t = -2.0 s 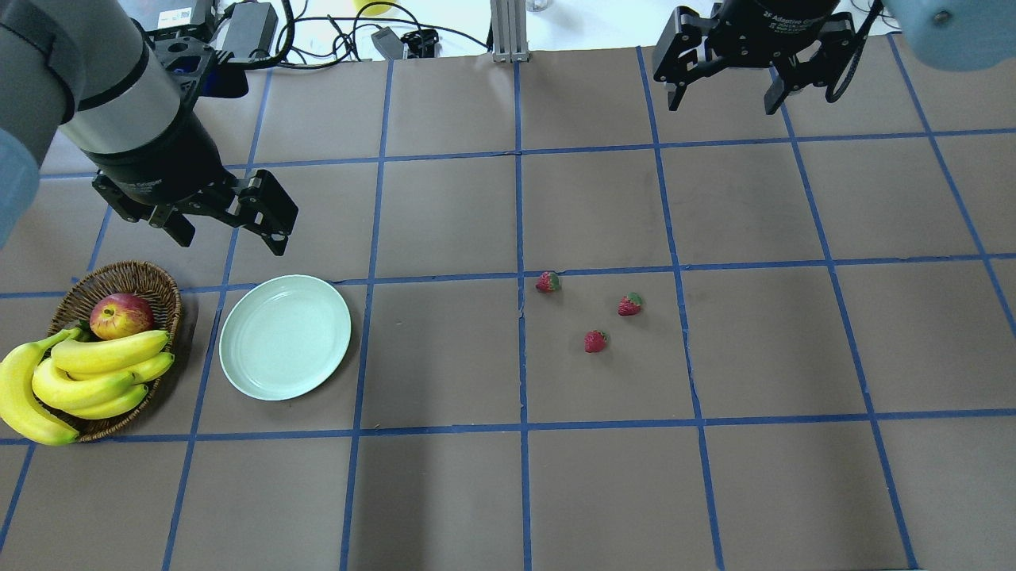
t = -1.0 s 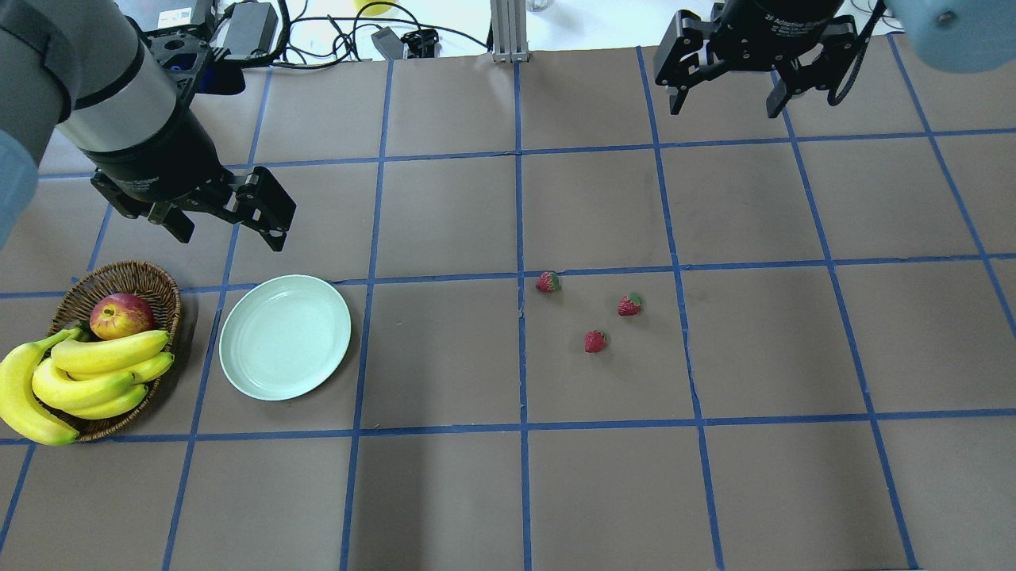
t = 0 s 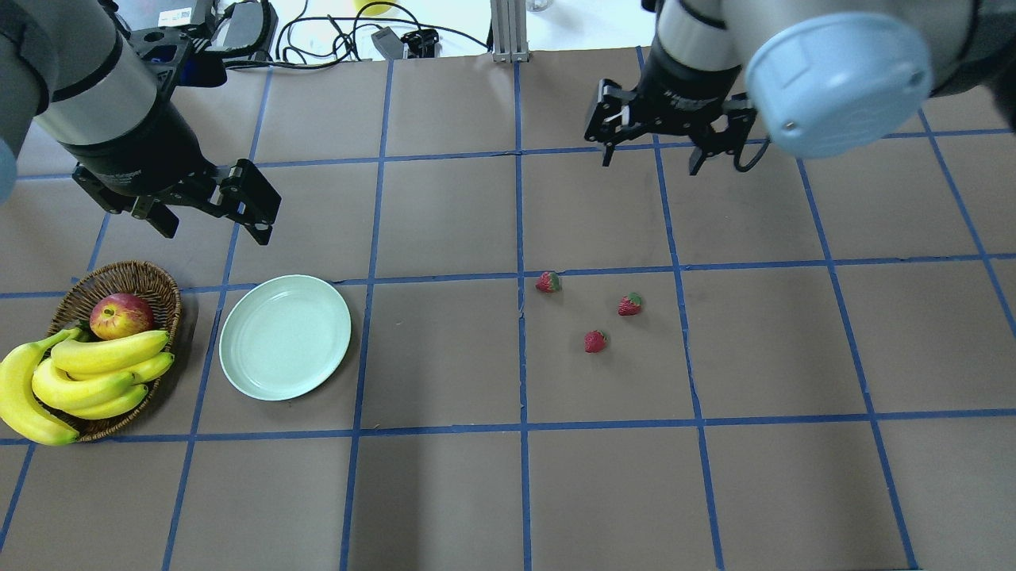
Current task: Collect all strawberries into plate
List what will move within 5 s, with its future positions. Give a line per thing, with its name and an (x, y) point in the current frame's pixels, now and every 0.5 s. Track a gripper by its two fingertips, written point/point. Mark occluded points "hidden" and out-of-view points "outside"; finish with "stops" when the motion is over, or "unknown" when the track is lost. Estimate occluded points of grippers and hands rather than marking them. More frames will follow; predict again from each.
red strawberry: (548, 282) (548, 282) (548, 282) (543, 280) (537, 277) (485, 303) (475, 320) stops
robot's right gripper: (608, 160)/(687, 169) (544, 238)/(606, 251) (524, 265)/(579, 280) (525, 275)/(571, 288) (533, 277)/(553, 282) (474, 302)/(494, 310) (466, 316)/(491, 325) (501, 277)/(557, 294) (562, 302)/(619, 319) (573, 330)/(624, 346) (584, 337)/(612, 346)

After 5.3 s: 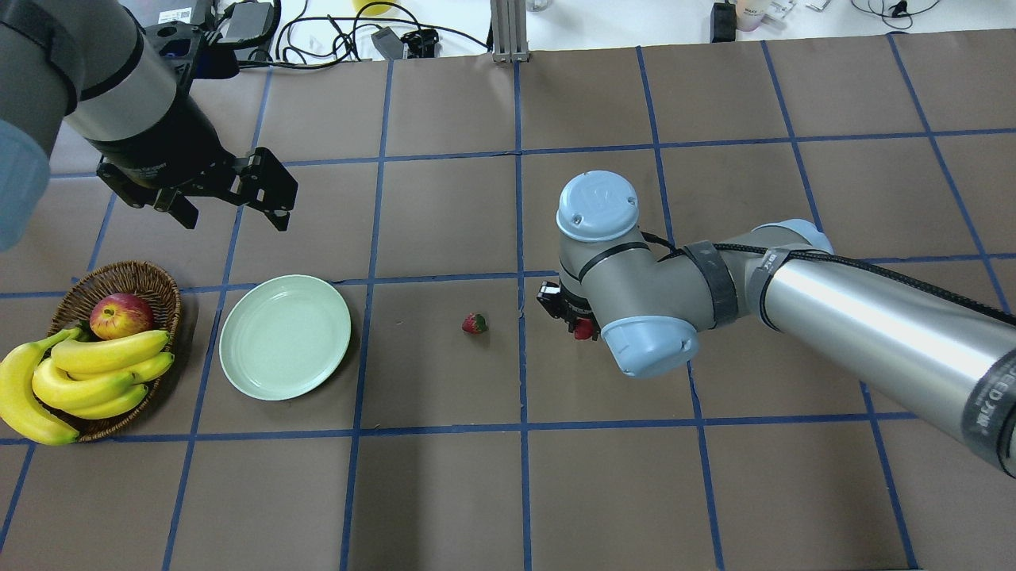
red strawberry: (584, 328) (512, 337) (494, 351) stops
red strawberry: hidden hidden hidden (630, 305) (630, 305) (630, 305) (629, 302) (605, 292) (540, 294) (500, 302) (498, 303)
robot's right gripper: (574, 328)/(594, 334) (502, 336)/(521, 345) (486, 343)/(510, 355) (510, 292)/(566, 311) (600, 280)/(659, 286) (607, 309)/(658, 315) (613, 309)/(643, 314) (608, 298)/(626, 301) (516, 297)/(533, 303) (487, 314)/(504, 320) (481, 303)/(517, 316)

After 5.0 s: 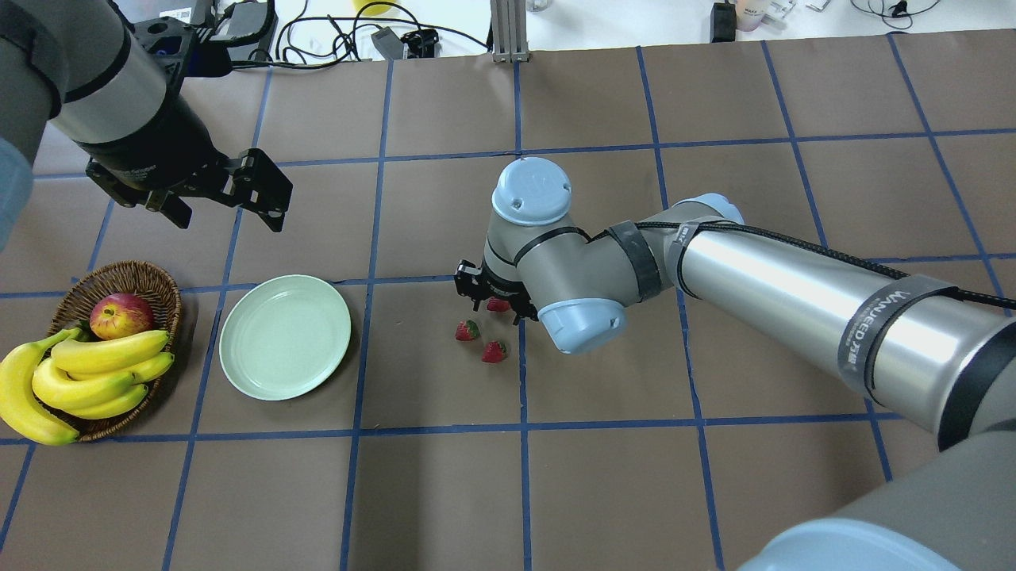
robot's left gripper: (193, 223)/(278, 224) (193, 222)/(278, 223) (196, 214)/(280, 215) (205, 223)/(288, 220) (260, 243)/(338, 236) (308, 249)/(381, 242) (342, 255)/(413, 248) (365, 279)/(434, 275) (383, 310)/(448, 307) (401, 328)/(463, 323) (417, 332)/(477, 321)
robot's right gripper: (481, 304)/(516, 317) (501, 258)/(560, 275) (610, 214)/(681, 220) (649, 151)/(734, 148) (675, 116)/(766, 108) (683, 132)/(775, 124) (673, 152)/(764, 146) stops

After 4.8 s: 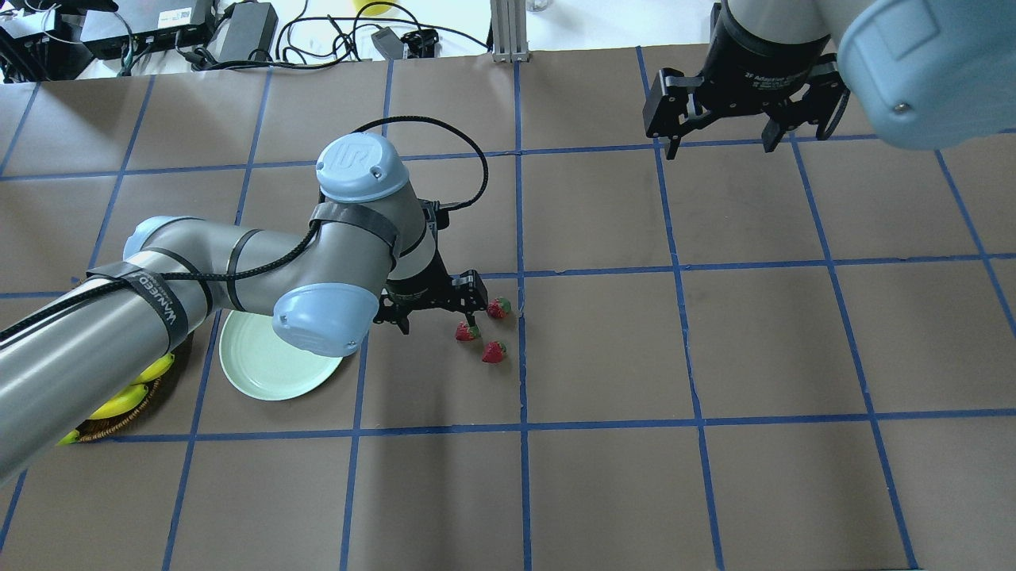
red strawberry: (467, 332) (467, 332) (467, 332) (467, 332) (465, 333) (451, 317) (397, 295) (298, 294) (295, 312) (308, 323) (302, 328)
robot's left gripper: (411, 330)/(471, 322) (428, 335)/(486, 321) (436, 341)/(487, 329) (438, 346)/(486, 334) (445, 348)/(483, 339) (451, 337)/(467, 334) (393, 317)/(410, 315) (289, 312)/(306, 309) (268, 326)/(303, 319) (268, 300)/(330, 288) (352, 272)/(408, 254)

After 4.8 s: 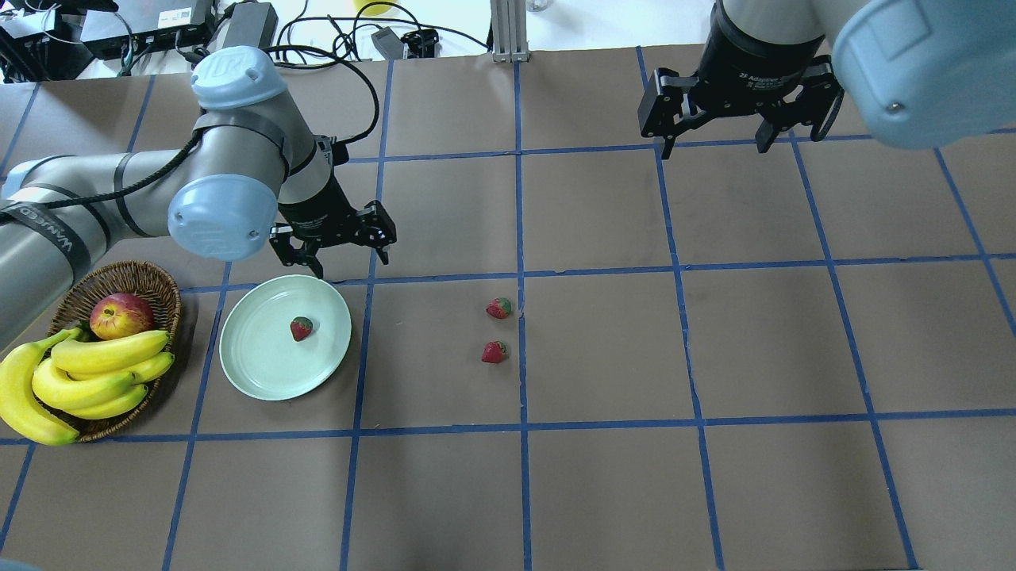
red strawberry: (498, 308) (498, 308) (498, 308) (498, 308) (495, 300) (447, 292) (351, 300) (290, 324) (279, 356) (278, 376) (278, 379)
robot's left gripper: (322, 277)/(381, 263) (397, 278)/(447, 248) (451, 296)/(491, 257) (479, 316)/(511, 275) (497, 311)/(511, 293) (443, 296)/(459, 284) (339, 302)/(359, 295) (273, 329)/(296, 324) (254, 339)/(304, 330) (294, 321)/(354, 300) (393, 338)/(444, 304)

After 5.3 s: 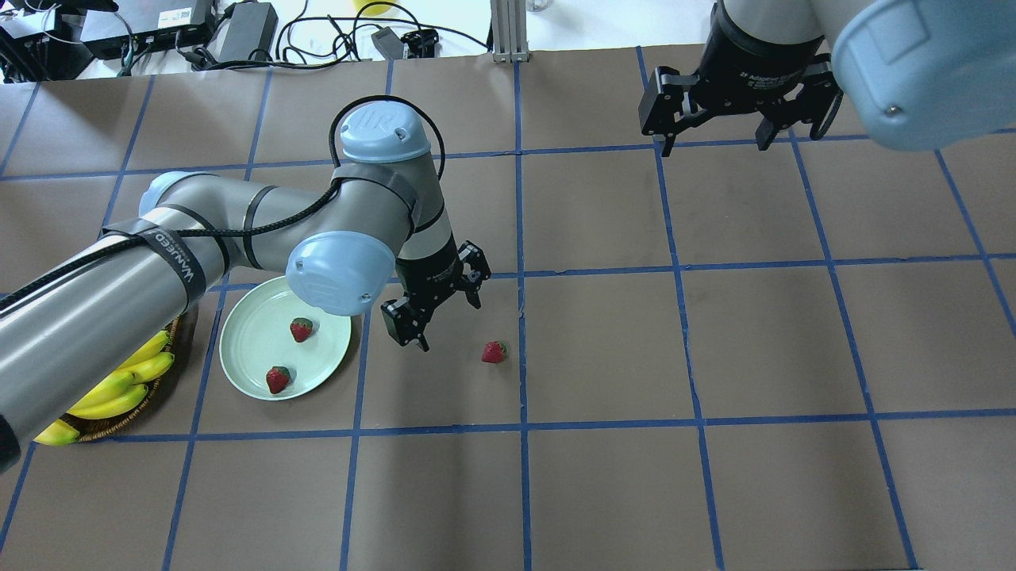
red strawberry: (494, 352) (494, 352) (494, 352) (491, 349) (458, 323) (393, 297) (318, 321) (306, 351) (305, 368) (300, 376) (300, 376)
robot's left gripper: (424, 347)/(471, 308) (461, 366)/(502, 323) (473, 376)/(511, 333) (484, 363)/(504, 340) (456, 331)/(474, 315) (384, 305)/(407, 292) (307, 327)/(333, 318) (273, 351)/(300, 343) (237, 304)/(304, 289) (243, 219)/(318, 201) (237, 212)/(319, 198)

